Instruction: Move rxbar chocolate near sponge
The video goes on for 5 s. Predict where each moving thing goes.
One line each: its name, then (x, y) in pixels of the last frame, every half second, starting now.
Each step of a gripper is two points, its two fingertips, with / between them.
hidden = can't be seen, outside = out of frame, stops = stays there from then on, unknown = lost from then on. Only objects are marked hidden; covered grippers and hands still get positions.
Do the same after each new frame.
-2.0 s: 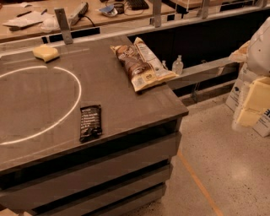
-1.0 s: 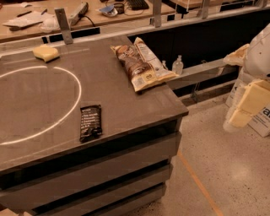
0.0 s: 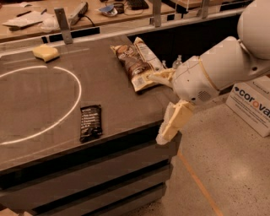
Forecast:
black rxbar chocolate bar: (91, 123) (91, 123) (91, 123) (91, 123) (91, 123) (91, 123) (91, 123) (90, 124) (89, 123) (89, 122) (88, 110)
robot gripper: (161, 142)/(149, 77) (154, 144)/(141, 81) (141, 144)/(130, 82) (124, 142)/(114, 84) (110, 142)/(104, 88) (99, 143)/(96, 93) (93, 142)/(90, 99) (91, 141)/(88, 100) (89, 140)/(86, 103) (86, 134)/(84, 107) (84, 121)/(83, 96)

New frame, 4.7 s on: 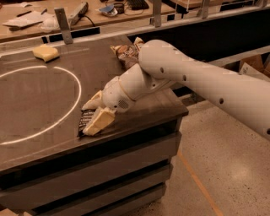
black rxbar chocolate bar: (89, 122) (88, 104) (87, 87) (87, 76) (86, 78) (89, 70) (92, 63) (93, 57) (89, 53) (83, 52) (76, 53)
robot gripper: (86, 132)/(83, 108) (84, 115)/(83, 90) (82, 98)/(83, 71) (80, 87)/(84, 59) (80, 89)/(84, 61) (83, 80)/(89, 55) (85, 73)/(93, 50) (85, 65)/(94, 45) (83, 60)/(92, 42) (77, 58)/(87, 42) (69, 58)/(81, 43)

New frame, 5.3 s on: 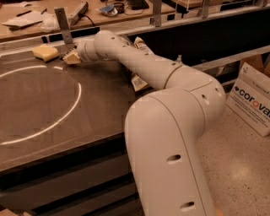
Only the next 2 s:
black rxbar chocolate bar: (71, 54) (67, 56) (65, 57) stops
robot gripper: (64, 59)/(76, 44) (60, 60)/(72, 46) (59, 61)/(75, 43) (60, 62)/(82, 38) (60, 63)/(89, 33)

